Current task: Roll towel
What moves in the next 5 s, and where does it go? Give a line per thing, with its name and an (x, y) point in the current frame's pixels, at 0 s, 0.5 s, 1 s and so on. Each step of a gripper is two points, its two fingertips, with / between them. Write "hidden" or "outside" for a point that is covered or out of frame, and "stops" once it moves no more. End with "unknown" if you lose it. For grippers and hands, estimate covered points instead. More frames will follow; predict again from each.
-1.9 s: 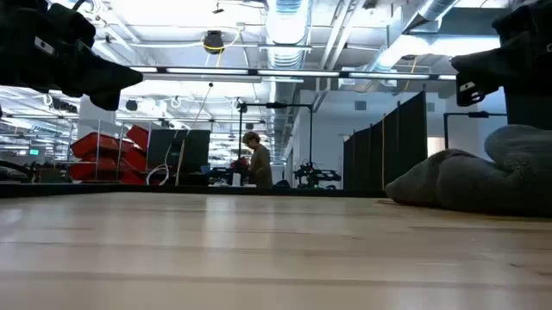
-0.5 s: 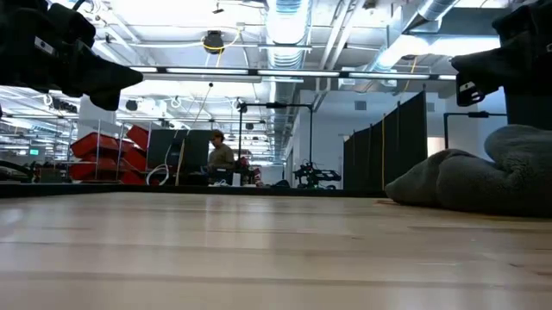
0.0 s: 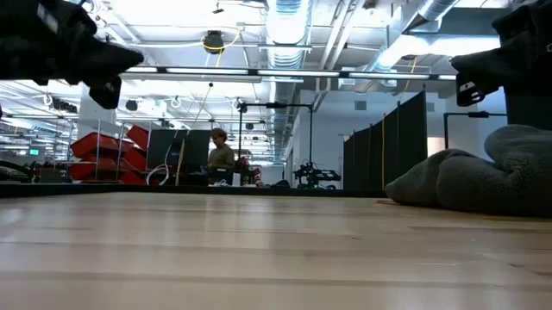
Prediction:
dark gray towel: (490, 177) (490, 177) (490, 177) (490, 177) (467, 169) (438, 159) (410, 150) (404, 155) (388, 181) (384, 185) (371, 175)
robot's left gripper: (144, 59)/(144, 59) (147, 31)/(147, 31) (274, 70)/(274, 70) (385, 131)/(398, 124) (418, 178)/(439, 174) (427, 134)/(428, 134) (326, 68)/(326, 67) (300, 81)/(300, 80) (268, 122)/(268, 122) (239, 149)/(239, 149) (217, 130)/(214, 129)
robot's right gripper: (458, 67)/(458, 67) (458, 67)/(458, 67) (458, 67)/(458, 67) (459, 67)/(459, 67) (459, 67)/(459, 67) (458, 67)/(458, 67) (458, 67)/(458, 67) (459, 6)/(459, 6) (398, 124)/(399, 136) (352, 190)/(350, 192) (401, 121)/(401, 122)

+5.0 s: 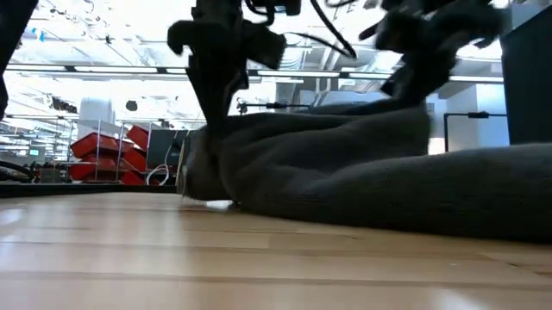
dark gray towel: (371, 175) (393, 176) (394, 176) (395, 176) (396, 172) (340, 111) (304, 78) (355, 100) (369, 103) (338, 89) (312, 77)
robot's left gripper: (217, 130)/(214, 129) (216, 143)/(201, 135) (233, 150)/(228, 150) (227, 173)/(224, 178) (212, 168)/(212, 168) outside outside outside outside outside outside
robot's right gripper: (401, 121)/(401, 122) (485, 147)/(484, 147) (491, 145)/(490, 145) (491, 145)/(490, 145) (480, 145)/(479, 145) outside outside outside outside outside outside

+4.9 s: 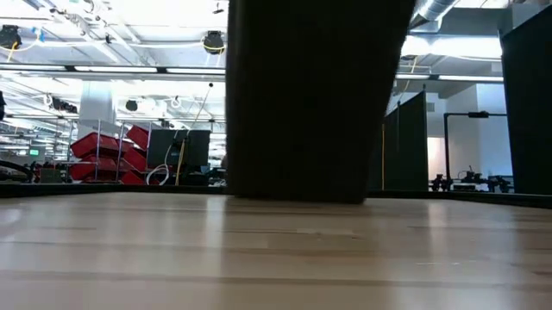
dark gray towel: (312, 77) (311, 77) (309, 77) (307, 72) (305, 57) (302, 42) (289, 86) (302, 77) (307, 84) (291, 114) (306, 149)

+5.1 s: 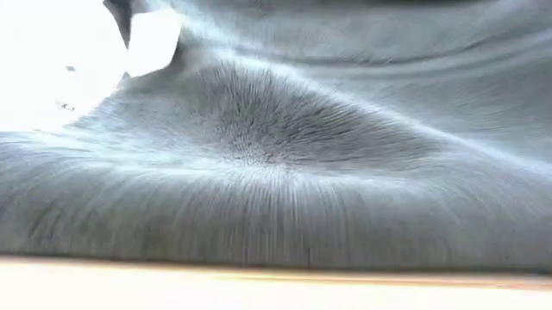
dark gray towel: (315, 155) (332, 174) (321, 179) (321, 185) (321, 192) (321, 185) (323, 197) (325, 200) stops
robot's left gripper: (135, 13)/(135, 13) (193, 99)/(193, 99) (207, 113)/(207, 113) (212, 129)/(212, 129) (210, 160)/(210, 160) (200, 137)/(200, 137) (204, 173)/(204, 173) (204, 177)/(204, 177) (193, 174)/(197, 179) (211, 170)/(214, 168) (226, 166)/(230, 162)
robot's right gripper: (534, 1)/(533, 1) (401, 89)/(401, 89) (381, 126)/(381, 126) (377, 150)/(377, 150) (380, 165)/(380, 165) (391, 162)/(391, 162) (379, 187)/(379, 187) (373, 187)/(374, 187) (373, 169)/(378, 168) (386, 182)/(390, 183) (379, 186)/(379, 186)

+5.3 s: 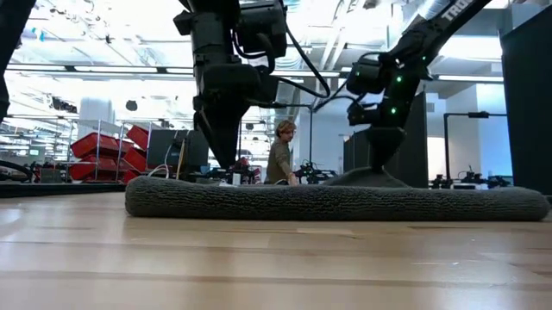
dark gray towel: (331, 200) (331, 201) (319, 204) (309, 206) stops
robot's left gripper: (227, 166)/(231, 163) (223, 165)/(226, 162) (152, 219)/(148, 219) (152, 187)/(145, 181) (163, 185)/(157, 179) (173, 185)/(169, 178) (167, 191)/(163, 185) stops
robot's right gripper: (375, 179)/(375, 179) (388, 169)/(391, 168) (426, 215)/(426, 216) (387, 161)/(389, 162) (387, 192)/(390, 194) (372, 185)/(372, 186) (376, 183)/(376, 182) (363, 180)/(366, 185) (364, 195)/(364, 195) (380, 177)/(380, 177) (368, 175)/(369, 177)

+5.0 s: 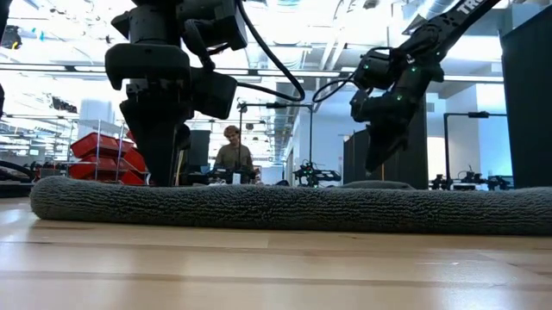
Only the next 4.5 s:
dark gray towel: (309, 206) (330, 204) (332, 203) (329, 203) (323, 204) (323, 204) (320, 206) (316, 207) (312, 208) (308, 208)
robot's left gripper: (167, 191)/(164, 184) (167, 191)/(164, 184) (172, 190)/(171, 184) (141, 221)/(139, 217) (133, 144)/(121, 132) (134, 181)/(103, 179) (109, 223)/(79, 230) (106, 217)/(82, 221) (97, 217)/(74, 217) (92, 217)/(69, 217)
robot's right gripper: (368, 175)/(369, 177) (394, 197)/(394, 197) (389, 179)/(389, 179) (386, 189)/(386, 189) (396, 118)/(396, 118) outside/(517, 166) outside/(547, 238) outside/(541, 192) (495, 180)/(454, 173) (503, 227)/(462, 211)

